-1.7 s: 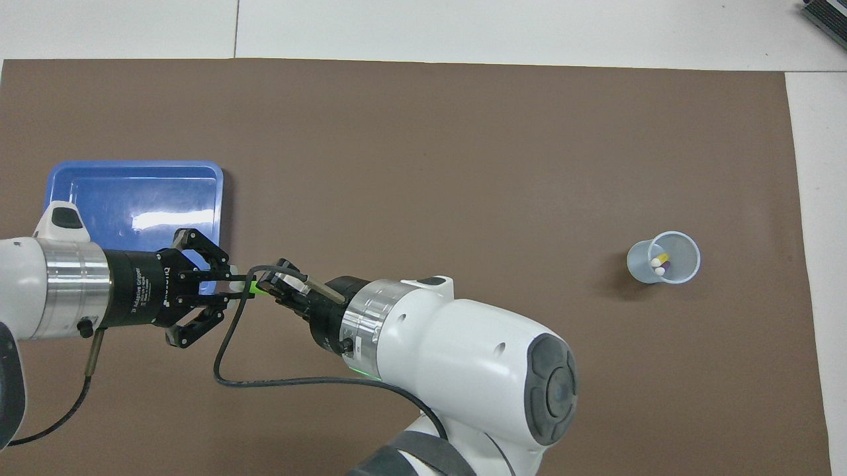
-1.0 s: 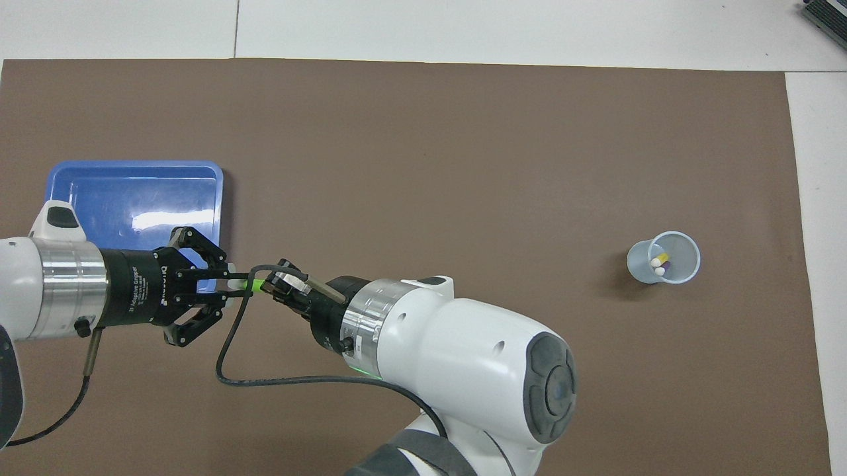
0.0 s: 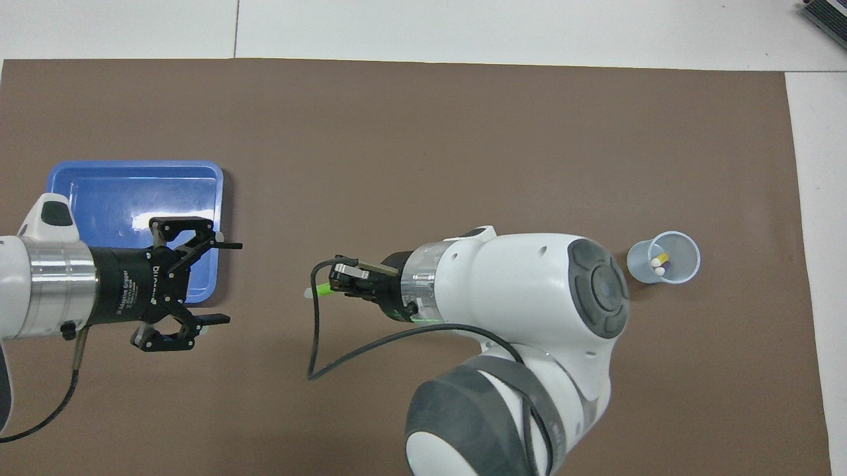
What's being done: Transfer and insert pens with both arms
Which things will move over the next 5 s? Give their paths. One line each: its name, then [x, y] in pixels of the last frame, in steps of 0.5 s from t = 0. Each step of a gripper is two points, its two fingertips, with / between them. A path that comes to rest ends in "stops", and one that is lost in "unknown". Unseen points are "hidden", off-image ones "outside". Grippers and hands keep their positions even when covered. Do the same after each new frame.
green pen with white cap: [327, 290] [457, 290] hidden hidden hidden hidden [664, 252] [663, 255] hidden hidden hidden
robot's left gripper: [235, 246]/[225, 314] [164, 272]/[128, 321] [98, 294]/[38, 316] [48, 257]/outside [41, 238]/outside [55, 233]/outside [61, 215]/outside [79, 212]/[7, 219] [73, 206]/[0, 214] [83, 202]/[10, 207] [98, 196]/[24, 199]
robot's right gripper: [346, 288]/[335, 284] [458, 286]/[447, 287] [593, 263]/[584, 269] [643, 245]/[637, 254] [684, 224]/[680, 235] [683, 237]/[679, 247] [695, 228]/[680, 261] [692, 215]/[664, 263] [696, 215]/[654, 257] [727, 226]/[670, 259] [691, 234]/[629, 260]

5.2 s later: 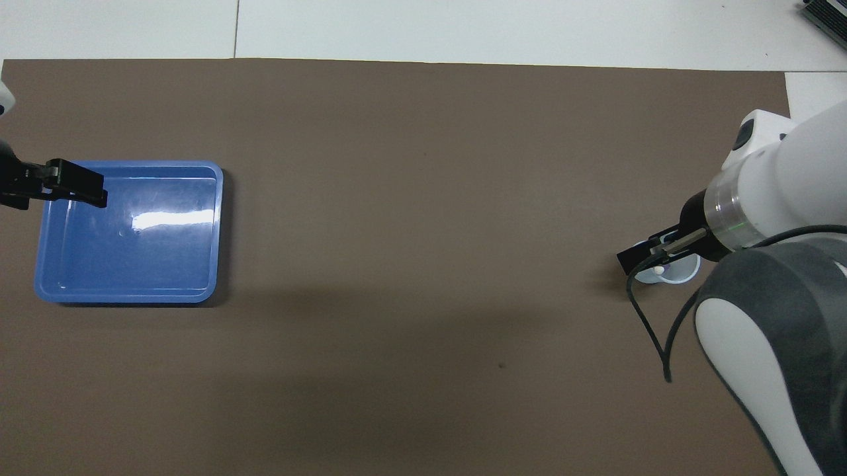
robot's right gripper: [689, 237]/[629, 262] [662, 237]/[605, 263] [685, 231]/[626, 254] [702, 224]/[641, 245] [729, 213]/[666, 232] [732, 212]/[669, 230] [749, 214]/[685, 230] [776, 216]/[711, 228] stops

